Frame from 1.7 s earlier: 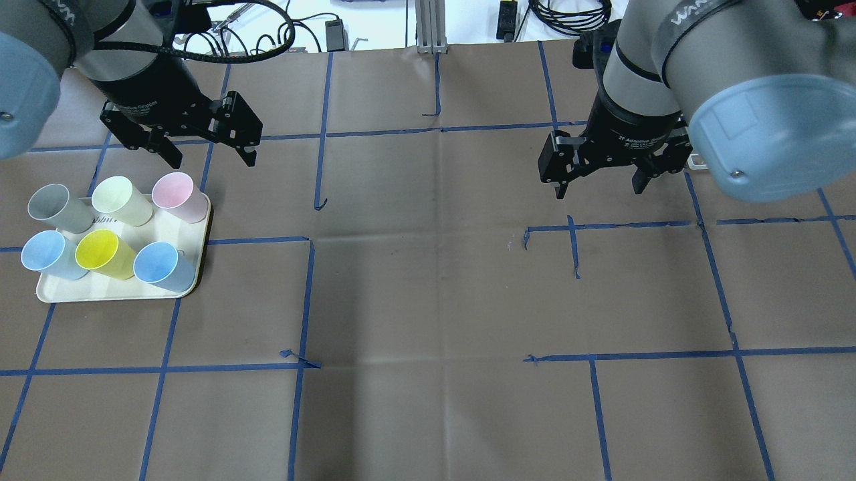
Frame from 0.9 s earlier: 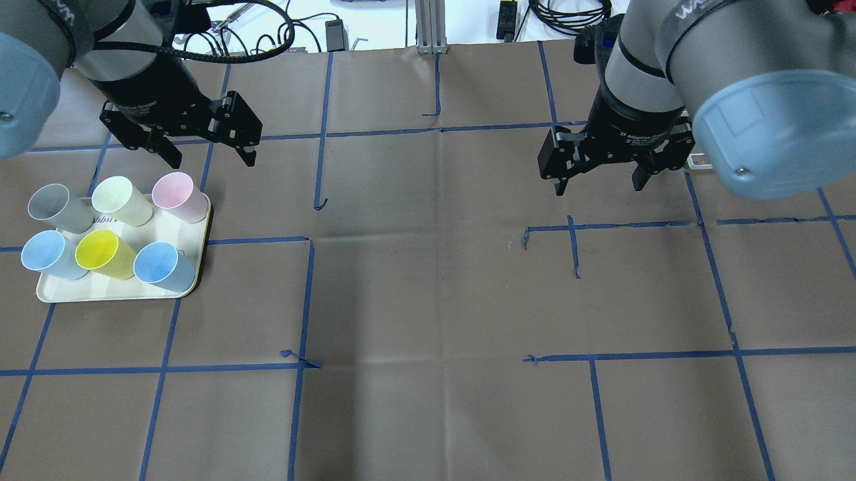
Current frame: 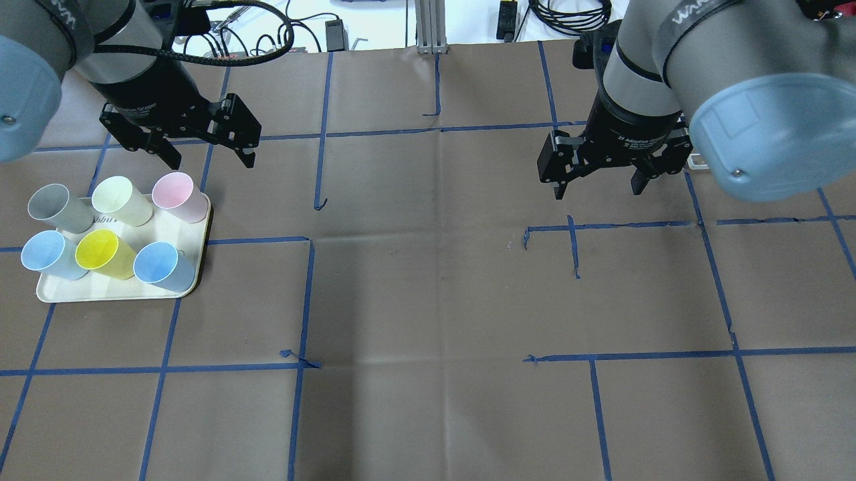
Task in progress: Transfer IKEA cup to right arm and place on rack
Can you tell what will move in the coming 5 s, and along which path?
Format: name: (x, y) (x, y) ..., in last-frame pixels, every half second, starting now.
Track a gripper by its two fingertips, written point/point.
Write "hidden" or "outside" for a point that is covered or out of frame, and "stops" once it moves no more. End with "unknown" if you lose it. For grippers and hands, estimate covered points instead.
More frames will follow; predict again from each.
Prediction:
robot's left gripper: (182, 165)/(249, 162) (162, 155)/(229, 151) (118, 135)/(181, 133) (101, 105)/(159, 104) (119, 140)/(173, 137) (143, 163)/(193, 160) (161, 176)/(207, 174) (172, 186)/(216, 184) (175, 189)/(217, 188) (186, 189)/(205, 190) (192, 185)/(194, 185)

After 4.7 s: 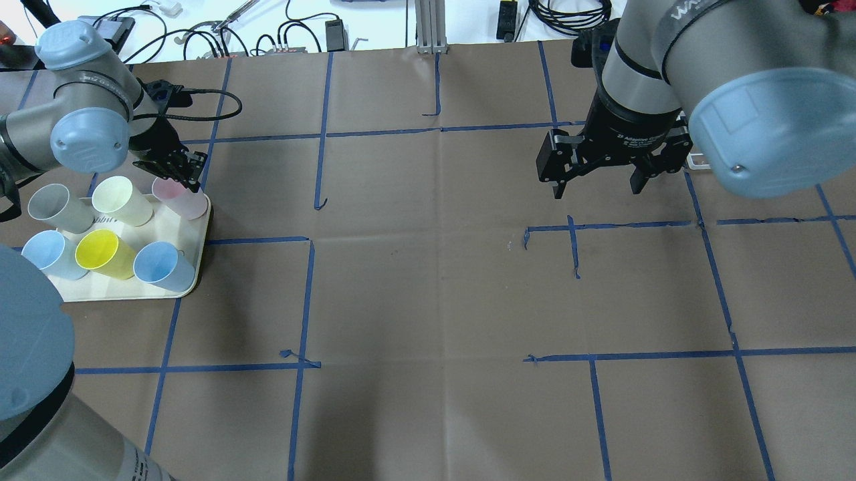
pink cup: (179, 194) (172, 188) (165, 182) (155, 168) (161, 149) (206, 132) (266, 118) (302, 111) (339, 105) (362, 106) (381, 110)
robot's left gripper: (192, 188)/(198, 189) (189, 182)/(190, 182) (179, 177)/(180, 177) (171, 163)/(172, 163) (166, 142)/(168, 142) (213, 123)/(214, 123) (277, 107)/(278, 107) (307, 106)/(308, 106) (341, 107)/(342, 107) (345, 102)/(346, 102) (373, 115)/(374, 116)
robot's right gripper: (558, 194)/(629, 190) (558, 191)/(629, 188) (557, 177)/(628, 174) (556, 172)/(627, 169) (532, 159)/(599, 162) (486, 149)/(545, 170) (448, 138)/(493, 179) (426, 105)/(457, 162) (440, 76)/(464, 140) (463, 62)/(478, 129) (465, 53)/(478, 120)

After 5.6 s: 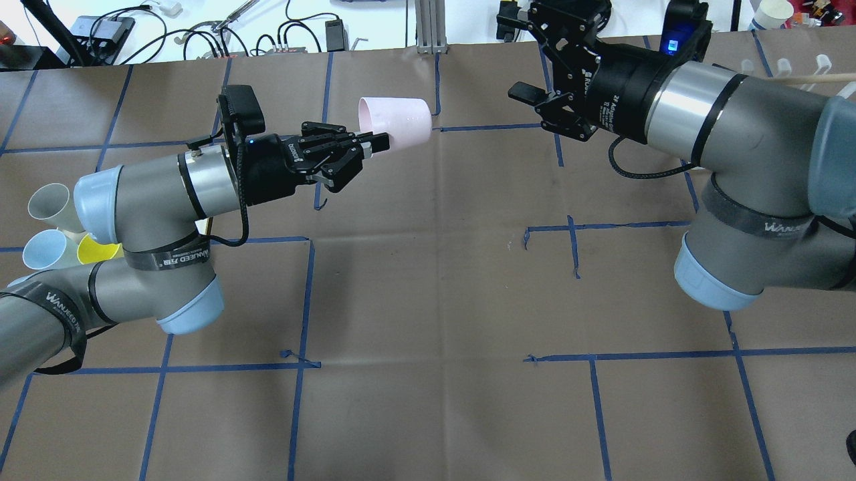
pink cup: (395, 124) (402, 139) (411, 146) stops
robot's left gripper: (389, 138)/(389, 139) (395, 157)/(396, 158) (404, 161)/(405, 162) stops
robot's right gripper: (502, 17)/(510, 87) (517, 51)/(525, 111) (485, 80)/(493, 135) (472, 92)/(473, 149) (458, 114)/(460, 168) (460, 100)/(456, 159) (462, 99)/(457, 158) (455, 110)/(451, 167) (444, 112)/(441, 169) (436, 107)/(433, 165) (428, 110)/(425, 168)

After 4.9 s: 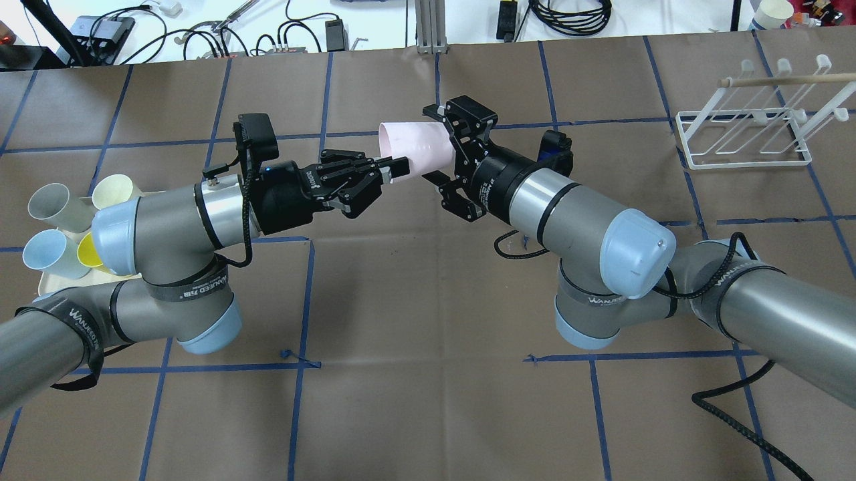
pink cup: (416, 148) (416, 148) (415, 148) (412, 148) (413, 148) (454, 134) (513, 125) (583, 140) (694, 108) (758, 72) (788, 36)
robot's left gripper: (409, 162)/(409, 163) (409, 162)/(410, 163) (409, 162)/(410, 163) (405, 156)/(412, 165) (385, 141)/(407, 167) (363, 126)/(390, 141) (314, 113)/(349, 110) (259, 140)/(304, 126) (232, 163)/(284, 148) (201, 159)/(260, 145) (198, 160)/(263, 150)
robot's right gripper: (429, 110)/(426, 168) (425, 111)/(423, 165) (419, 118)/(418, 160) (417, 118)/(416, 160) (417, 117)/(416, 159) (452, 98)/(453, 138) (513, 90)/(526, 122) (577, 111)/(606, 131) (686, 85)/(728, 95) (758, 40)/(805, 46) outside

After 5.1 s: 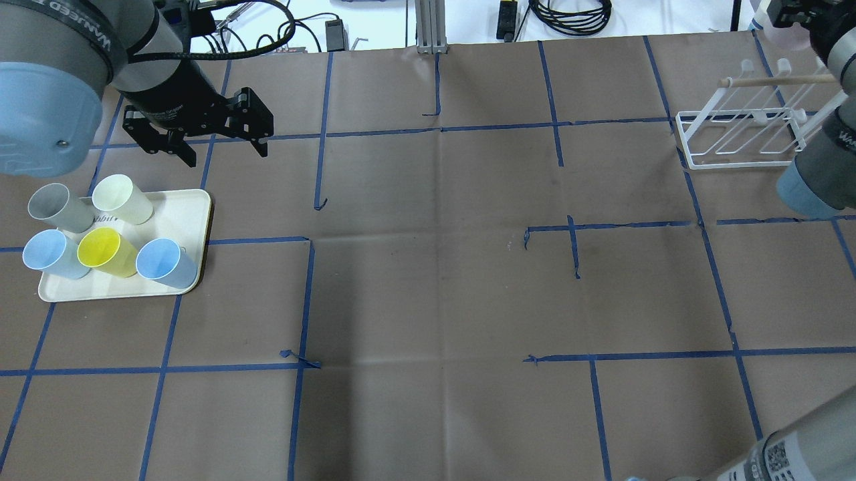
pink cup: (786, 28) (769, 22) (756, 30) (748, 42) (747, 52) (752, 56) (737, 80) stops
robot's left gripper: (198, 161)/(263, 152) (198, 164)/(263, 155) (198, 171)/(263, 165) (198, 172)/(263, 166) (198, 173)/(262, 171) (195, 174)/(260, 172) (192, 175)/(257, 174) (183, 178)/(247, 177) (143, 182)/(204, 180) (125, 205)/(184, 199) (125, 230)/(180, 224)
robot's right gripper: outside outside (744, 11)/(781, 14) (737, 21)/(773, 24) (735, 32)/(770, 35) (745, 35)/(780, 39) (741, 37)/(785, 43) (741, 33)/(791, 40) outside outside outside

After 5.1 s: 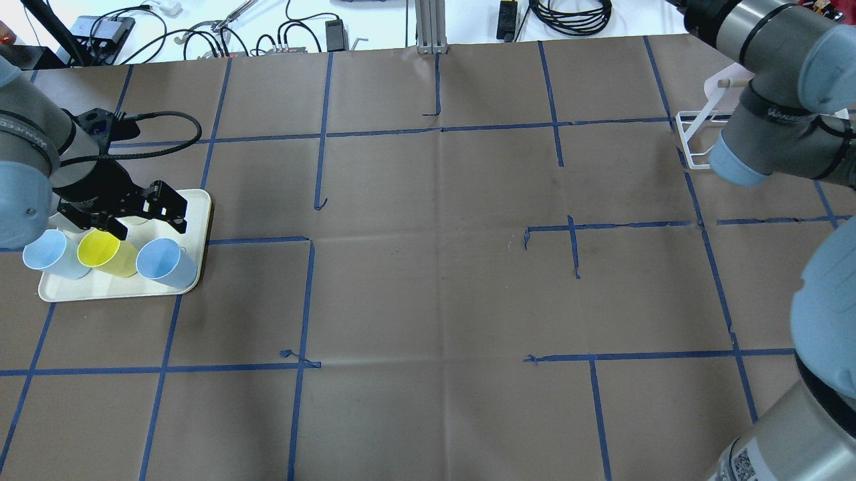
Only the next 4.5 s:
light blue cup: (166, 263) (166, 263) (166, 263) (166, 263) (166, 263) (165, 264) (153, 248) (132, 219) (119, 185) (155, 138)
robot's left gripper: (128, 235)/(183, 228) (145, 242)/(196, 236) (157, 250)/(205, 244) (164, 258)/(211, 252) (159, 261)/(204, 256) (166, 260)/(199, 257) (171, 254)/(173, 254) (147, 223)/(148, 223) (136, 180)/(138, 180) (162, 134)/(163, 134)
robot's right gripper: outside outside/(554, 39) (480, 8)/(493, 57) (466, 10)/(478, 60) (465, 11)/(478, 61) (466, 12)/(478, 62) (468, 10)/(480, 60) stops

